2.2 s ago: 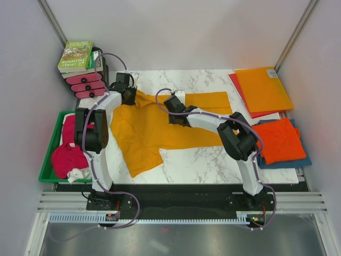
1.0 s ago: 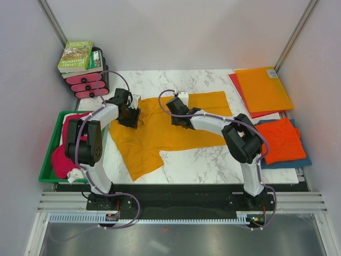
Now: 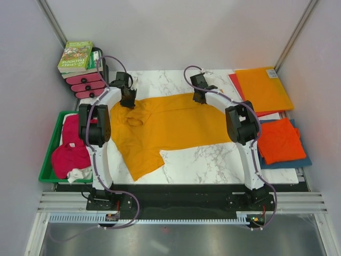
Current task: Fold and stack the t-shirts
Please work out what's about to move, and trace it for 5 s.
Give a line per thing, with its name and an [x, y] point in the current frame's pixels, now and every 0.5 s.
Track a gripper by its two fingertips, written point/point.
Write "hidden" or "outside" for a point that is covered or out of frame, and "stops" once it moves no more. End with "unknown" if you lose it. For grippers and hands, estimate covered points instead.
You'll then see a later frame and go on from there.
robot's left gripper: [133, 108]/[133, 108] [136, 98]/[136, 98] [132, 91]/[138, 92] [133, 95]/[137, 96] [134, 101]/[136, 101] [134, 101]/[137, 102] [134, 102]/[137, 102] [134, 102]/[136, 102] [134, 102]/[136, 102] [134, 102]/[138, 103] [135, 103]/[139, 104]
robot's right gripper: [201, 100]/[201, 100] [207, 97]/[207, 97] [187, 94]/[195, 96] [150, 107]/[158, 105] [146, 111]/[153, 110] [144, 112]/[151, 111] [148, 112]/[151, 112] [152, 112]/[152, 112] [153, 122]/[153, 122] [147, 108]/[152, 107] [154, 105]/[154, 105]

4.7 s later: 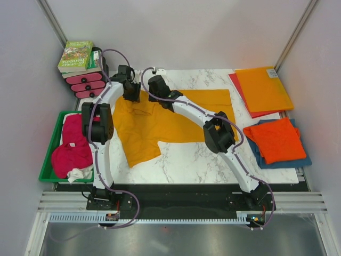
robot's left gripper: [135, 101]/[139, 102] [135, 104]/[139, 105] [135, 106]/[138, 107] [135, 107]/[138, 108] [135, 107]/[138, 108] [133, 104]/[137, 105] [132, 91]/[136, 92] [137, 101]/[140, 101] [132, 98]/[136, 98] [131, 93]/[135, 94] [119, 83]/[127, 84]
robot's right gripper: [151, 96]/[151, 96] [152, 107]/[152, 107] [146, 105]/[146, 105] [151, 110]/[151, 110] [157, 111]/[157, 111] [159, 111]/[160, 111] [184, 93]/[184, 94] [198, 98]/[198, 98] [193, 95]/[193, 95] [192, 95]/[192, 95] [191, 88]/[204, 91]

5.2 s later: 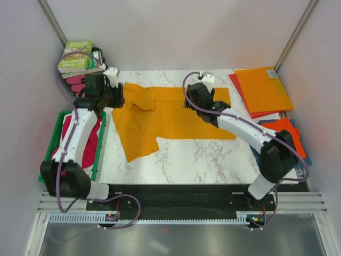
robot's left gripper: [117, 100]/[125, 101] [118, 135]/[125, 137] [105, 119]/[115, 119] [112, 128]/[127, 129] [116, 120]/[131, 123] [115, 121]/[130, 123] [115, 121]/[130, 123] [121, 105]/[139, 103] [124, 153]/[139, 144] [124, 165]/[136, 156] [126, 163]/[135, 157]
robot's right gripper: [189, 100]/[203, 102] [189, 136]/[202, 135] [193, 134]/[207, 133] [194, 129]/[208, 128] [197, 129]/[212, 128] [193, 129]/[210, 126] [189, 129]/[204, 128] [192, 125]/[208, 124] [200, 125]/[218, 125] [204, 135]/[222, 135] [203, 136]/[221, 135]

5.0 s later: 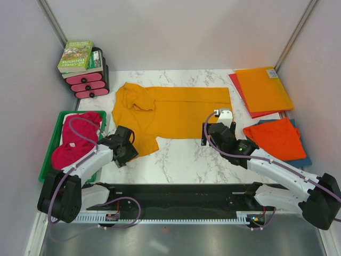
yellow-orange t-shirt: [169, 116] [169, 116] [169, 116] [169, 116] [169, 116] [169, 116] [170, 117] [172, 119] stops
robot's left gripper: [126, 163]/[135, 157] [127, 161]/[136, 155] [131, 157]/[131, 157] [132, 157]/[132, 157] [134, 158]/[134, 158] [134, 158]/[134, 158] [134, 158]/[134, 158] [133, 157]/[133, 157] [131, 155]/[131, 155] [124, 151]/[124, 151] [126, 135]/[126, 135]
robot's right gripper: [204, 135]/[221, 135] [203, 137]/[220, 136] [203, 137]/[221, 137] [226, 137]/[231, 138] [229, 136]/[234, 139] [229, 136]/[236, 139] [232, 137]/[232, 137] [234, 140]/[234, 140] [237, 143]/[237, 143] [236, 143]/[236, 143] [237, 129]/[237, 129]

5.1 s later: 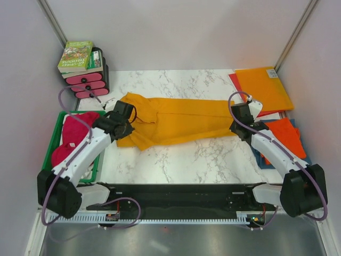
yellow-orange t-shirt: [173, 121] [176, 117] [177, 116] [177, 115] [177, 115] [177, 115] [177, 115] [178, 117] [179, 119] [180, 121] [182, 122]
robot's left gripper: [127, 131]/[127, 131] [131, 115]/[131, 115] [132, 108]/[132, 108] [134, 105]/[134, 105] [134, 104]/[134, 104] [126, 110]/[140, 103] [133, 127]/[147, 122] [134, 131]/[148, 125] [131, 127]/[146, 120] [132, 134]/[141, 130] [131, 126]/[140, 122]
robot's right gripper: [237, 128]/[237, 128] [242, 127]/[242, 127] [239, 118]/[239, 118] [237, 117]/[237, 117] [236, 114]/[236, 114] [231, 109]/[241, 116] [230, 123]/[230, 123] [228, 131]/[228, 131] [220, 114]/[228, 118] [219, 117]/[219, 117] [221, 123]/[221, 123]

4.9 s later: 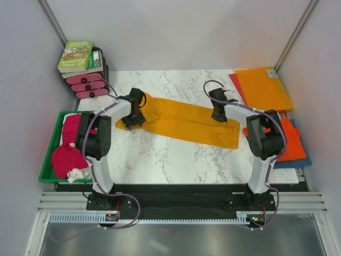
yellow-orange t-shirt: [180, 121] [185, 124] [181, 128] [179, 130] [178, 131] [178, 129] [176, 122] stops
robot's left gripper: [131, 130]/[139, 126] [136, 114]/[146, 110] [157, 103]/[167, 101] [150, 100]/[161, 96] [152, 129]/[164, 127] [164, 141]/[176, 140] [162, 130]/[173, 128] [157, 128]/[170, 126] [149, 152]/[161, 150] [150, 154]/[163, 151] [151, 156]/[163, 153]
robot's right gripper: [220, 120]/[220, 120] [215, 139]/[215, 139] [187, 151]/[187, 151] [190, 136]/[192, 136] [192, 100]/[192, 100] [190, 106]/[190, 106] [194, 98]/[194, 98] [189, 84]/[192, 85] [173, 93]/[180, 92] [175, 93]/[184, 91] [171, 98]/[172, 97]

